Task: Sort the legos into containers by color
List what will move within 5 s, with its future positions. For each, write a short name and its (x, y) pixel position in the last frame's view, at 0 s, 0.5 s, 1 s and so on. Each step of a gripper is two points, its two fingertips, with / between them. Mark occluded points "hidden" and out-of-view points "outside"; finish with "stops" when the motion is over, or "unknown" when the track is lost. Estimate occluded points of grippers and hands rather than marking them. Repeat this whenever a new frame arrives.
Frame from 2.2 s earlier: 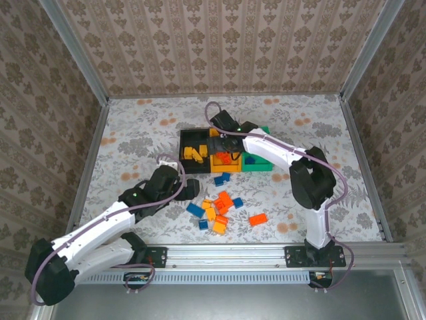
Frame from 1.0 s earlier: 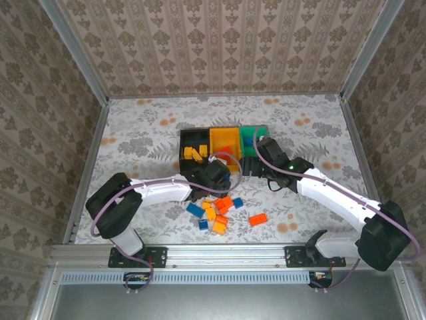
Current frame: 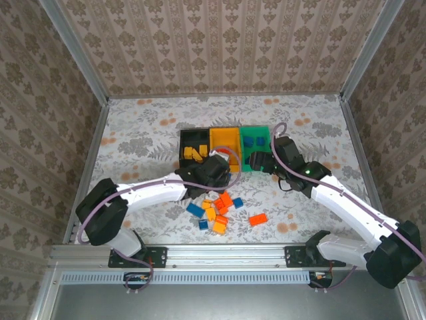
long orange lego brick: (258, 219) (258, 219) (258, 219) (258, 219) (257, 220) (256, 221) hidden hidden (223, 146) stops
robot's left gripper: (217, 176)/(224, 179) (250, 146)/(257, 149) (243, 141)/(261, 146) (205, 162)/(227, 166) (187, 174)/(210, 177) (184, 175)/(206, 177) (179, 175)/(202, 177) (174, 183)/(197, 183) (176, 191)/(198, 192) (204, 189)/(224, 197) (233, 187)/(246, 199)
robot's right gripper: (255, 157)/(278, 160) (270, 164)/(292, 169) (267, 169)/(288, 173) (250, 203)/(272, 200) (249, 222)/(271, 214) (249, 223)/(264, 217) (234, 190)/(248, 185) (215, 146)/(231, 145) (215, 141)/(236, 139) (234, 157)/(256, 157) (253, 160)/(274, 163)

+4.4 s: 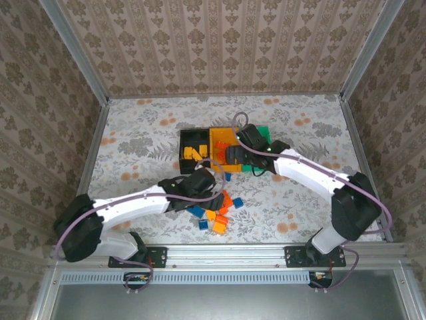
small blue lego brick: (238, 203) hidden hidden hidden hidden hidden hidden (254, 149) stops
robot's left gripper: (198, 192)/(218, 199) (228, 186)/(243, 198) (234, 195)/(243, 207) (237, 199)/(241, 205) (242, 177)/(247, 182) (254, 140)/(261, 144) (241, 136)/(260, 142) (193, 161)/(215, 165) (175, 176)/(198, 177) stops
robot's right gripper: (231, 154)/(252, 154) (249, 160)/(271, 162) (260, 155)/(282, 159) (267, 151)/(288, 157) (273, 148)/(294, 155) (273, 148)/(294, 155) (270, 150)/(291, 157) (231, 192)/(252, 186) (225, 206)/(243, 198) (239, 196)/(257, 191) (227, 192)/(245, 185)

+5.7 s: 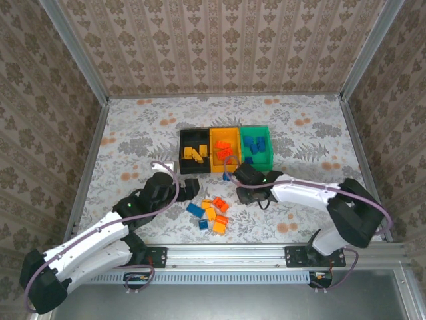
small yellow lego brick: (206, 204) hidden hidden hidden hidden hidden hidden hidden hidden (200, 144) (200, 144)
robot's left gripper: (172, 180)/(195, 180) (172, 181)/(195, 182) (171, 191)/(194, 192) (195, 195)/(212, 202) (199, 199)/(211, 205) (195, 200)/(207, 205) (198, 194)/(204, 197) (192, 149)/(199, 149) (191, 141)/(205, 142) (189, 147)/(212, 149) (169, 171)/(193, 170)
robot's right gripper: (243, 195)/(249, 192) (223, 152)/(230, 151) (215, 141)/(232, 139) (224, 147)/(244, 145) (230, 150)/(250, 149) (231, 148)/(250, 148) (234, 146)/(254, 145) (238, 151)/(258, 152) (237, 165)/(257, 163) (217, 204)/(235, 194) (219, 206)/(229, 199)

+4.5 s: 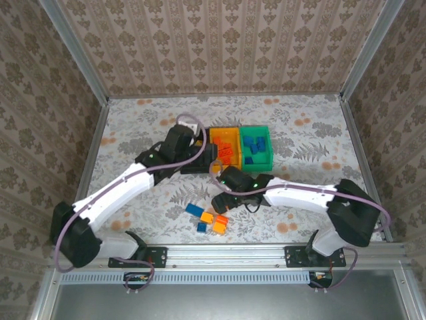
orange lego brick: (220, 205) hidden hidden hidden hidden hidden (230, 141) stops
long blue lego brick: (194, 210) (194, 210) (194, 210) (194, 210) (194, 210) hidden hidden hidden hidden (202, 204) hidden
robot's left gripper: (189, 146)/(213, 148) (170, 170)/(193, 170) (164, 178)/(188, 177) (166, 184)/(189, 183) (172, 191)/(194, 190) (185, 204)/(206, 202) (186, 213)/(207, 209) (190, 218)/(210, 213) (194, 219)/(214, 214) (198, 200)/(215, 197) (200, 205)/(210, 209)
robot's right gripper: (217, 204)/(235, 194) (219, 207)/(229, 199) (232, 187)/(238, 184) (222, 144)/(229, 143) (214, 138)/(232, 135) (223, 157)/(242, 152) (231, 155)/(252, 151) (238, 154)/(259, 152) (242, 153)/(263, 151) (243, 151)/(265, 149) (246, 152)/(268, 151)

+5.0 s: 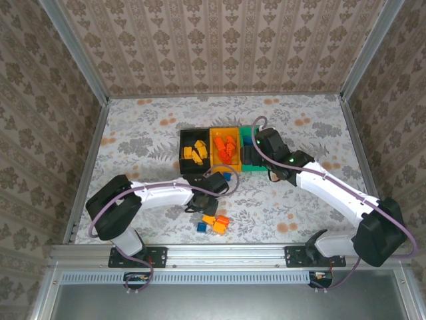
long blue lego brick: hidden hidden hidden (257, 150) (257, 154) (258, 157) (258, 159) hidden hidden hidden (258, 158)
robot's left gripper: (200, 205)/(210, 209) (202, 198)/(209, 201) (235, 150)/(242, 152) (252, 137)/(262, 140) (230, 136)/(250, 139) (182, 161)/(203, 163) (170, 176)/(191, 175) (170, 179)/(191, 178) (169, 180)/(191, 178) (169, 185)/(191, 184) (171, 186)/(193, 185)
robot's right gripper: (246, 152)/(268, 151) (257, 149)/(279, 151) (270, 151)/(292, 156) (271, 152)/(292, 157) (263, 155)/(285, 160) (223, 183)/(242, 181) (221, 178)/(236, 178) (223, 173)/(231, 173) (239, 157)/(247, 158) (254, 142)/(262, 144) (246, 144)/(265, 147)

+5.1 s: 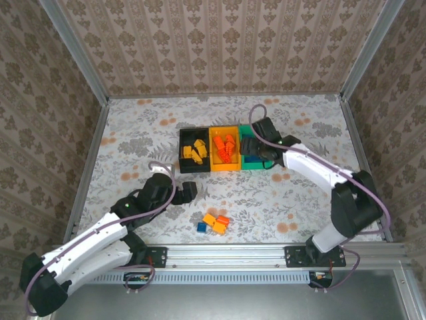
square yellow lego brick: (219, 228) (219, 228) hidden hidden hidden hidden hidden hidden hidden (193, 144) (193, 144)
small orange lego brick: (223, 220) hidden hidden hidden hidden (266, 189) (268, 187) (270, 186) (271, 186) hidden hidden
robot's right gripper: (245, 147)/(265, 150) (220, 214)/(239, 199) (220, 229)/(235, 210) (233, 202)/(252, 193) (233, 204)/(244, 198) (216, 187)/(223, 183) (191, 150)/(200, 147) (202, 155)/(222, 149) (256, 179)/(278, 179) (267, 184)/(283, 185) (268, 183)/(277, 183)

